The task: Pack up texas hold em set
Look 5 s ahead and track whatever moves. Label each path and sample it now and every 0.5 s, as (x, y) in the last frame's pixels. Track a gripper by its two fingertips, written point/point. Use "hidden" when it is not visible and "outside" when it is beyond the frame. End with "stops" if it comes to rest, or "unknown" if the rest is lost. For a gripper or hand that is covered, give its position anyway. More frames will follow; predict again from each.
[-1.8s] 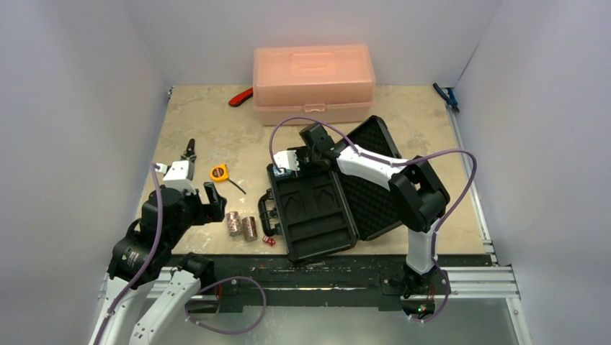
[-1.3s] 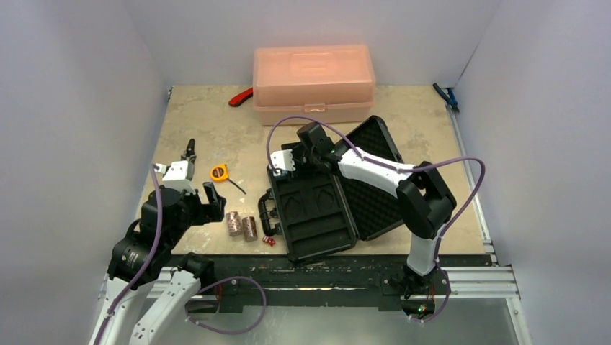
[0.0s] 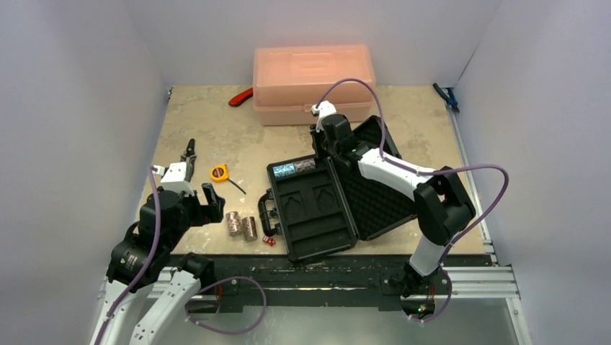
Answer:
robot's left gripper: (195, 200)/(223, 199) (194, 200)/(223, 199) (194, 200)/(223, 199) (194, 200)/(222, 199) (193, 200)/(222, 199) (191, 200)/(223, 198) (191, 200)/(223, 198) (192, 201)/(225, 198) (211, 208)/(238, 205) (229, 218)/(250, 215) (240, 227)/(257, 223)
robot's right gripper: (313, 145)/(317, 144) (320, 157)/(320, 157) (313, 162)/(313, 162) (314, 163)/(316, 163) (313, 154)/(321, 150) (318, 146)/(343, 136) (331, 144)/(358, 137) (332, 154)/(358, 152) (329, 161)/(356, 157) (325, 164)/(350, 159) (323, 164)/(348, 158)

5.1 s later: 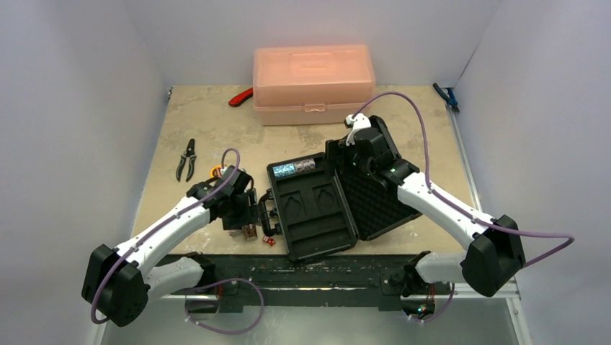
orange-brown poker chip stack: (249, 229) (251, 228) (252, 227) (253, 227) hidden hidden hidden hidden (279, 202) (290, 195) (297, 189)
robot's left gripper: (242, 227)/(259, 223) (244, 229)/(259, 226) (246, 230)/(260, 227) (250, 228)/(261, 226) (245, 232)/(262, 230) (250, 233)/(261, 231) (251, 230)/(263, 229) (254, 223)/(265, 223) (270, 211)/(279, 213) (289, 202)/(295, 206) (296, 196)/(301, 202)
robot's right gripper: (323, 164)/(348, 159) (321, 167)/(346, 161) (321, 167)/(346, 162) (321, 167)/(346, 162) (321, 168)/(346, 163) (321, 168)/(346, 163) (321, 168)/(345, 162) (322, 164)/(346, 158) (317, 184)/(333, 172) (319, 197)/(323, 177) (312, 185)/(317, 173)

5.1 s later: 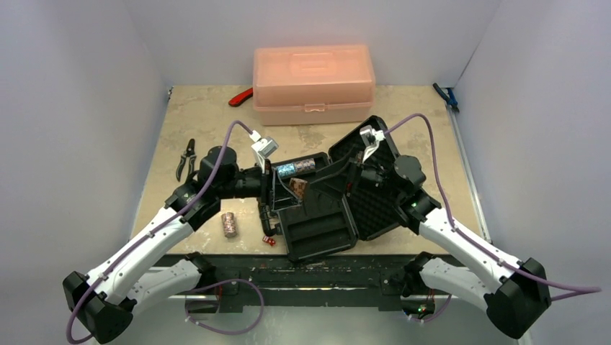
robot's left gripper: (297, 196)/(301, 201) (299, 192)/(305, 197) (300, 189)/(305, 194) (300, 188)/(306, 192) (300, 188)/(306, 192) (294, 183)/(304, 190) (295, 191)/(306, 198) (302, 192)/(307, 197) (301, 191)/(307, 196) stops
robot's right gripper: (310, 185)/(316, 174) (299, 176)/(308, 170) (297, 176)/(307, 174) (295, 179)/(303, 178) (295, 180)/(302, 179) (299, 182)/(307, 182) stops

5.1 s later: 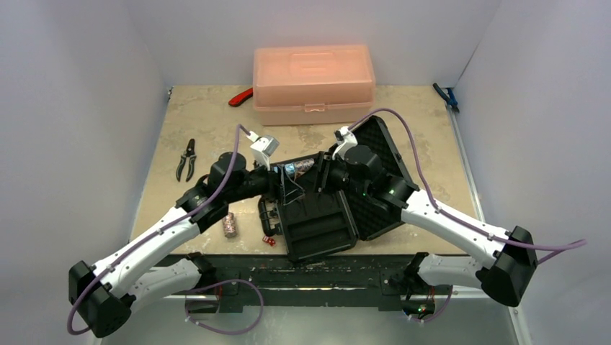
robot's left gripper: (292, 184)/(305, 191) (262, 190)/(282, 201) (222, 199)/(248, 206) (205, 202)/(232, 207) (201, 202)/(229, 207) stops
robot's right gripper: (297, 180)/(305, 180) (290, 171)/(299, 166) (296, 170)/(304, 160) (296, 178)/(297, 165) (295, 185)/(294, 174) (291, 184)/(289, 173) (288, 183)/(286, 172) (287, 186)/(285, 175) (286, 189)/(284, 178) stops

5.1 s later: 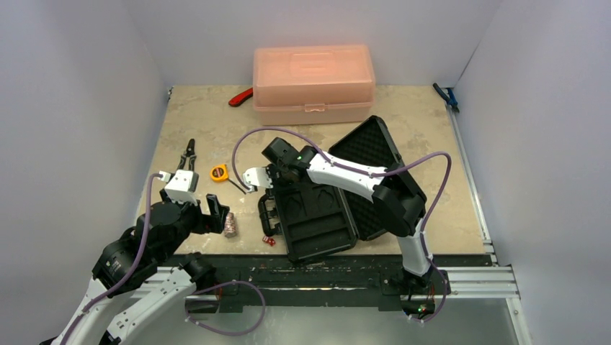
robot's left gripper: (200, 202)/(228, 207) (199, 202)/(228, 207) (199, 201)/(230, 206) (206, 204)/(239, 207) (208, 217)/(240, 210) (213, 230)/(242, 219) (219, 227)/(246, 216) (223, 227)/(246, 219) (226, 225)/(246, 218) (227, 222)/(241, 217) (230, 222)/(241, 218)
robot's right gripper: (284, 190)/(281, 180) (276, 200)/(271, 180) (271, 194)/(269, 172) (284, 196)/(291, 165) (289, 198)/(306, 173) (297, 209)/(316, 189) (296, 211)/(315, 191) (295, 214)/(314, 194) stops

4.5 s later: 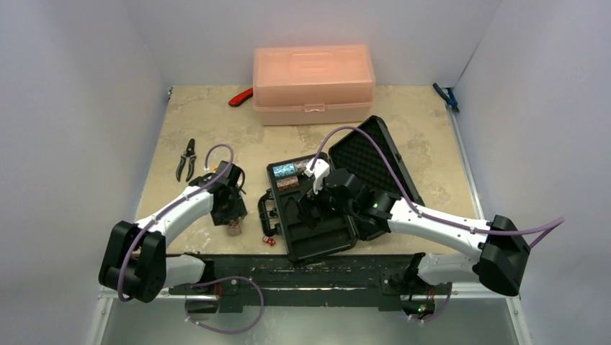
red-and-white poker chip stack: (234, 224) (237, 222) (239, 219) (243, 214) (253, 210) (267, 208) (274, 204) (275, 199) (276, 195) stops
robot's left gripper: (227, 222)/(241, 217) (230, 222)/(241, 218) (232, 218)/(243, 214) (235, 210)/(246, 206) (249, 204)/(259, 202) (267, 199)/(276, 199) (273, 197)/(281, 198) (274, 193)/(282, 193) (275, 188)/(283, 188) stops
robot's right gripper: (297, 216)/(316, 197) (297, 216)/(316, 198) (293, 214)/(313, 197) (294, 213)/(314, 197) (291, 206)/(309, 191) (287, 210)/(302, 195) (282, 210)/(298, 198) (277, 206)/(291, 197) (275, 204)/(287, 198) (272, 201)/(281, 197) (271, 201)/(277, 198)

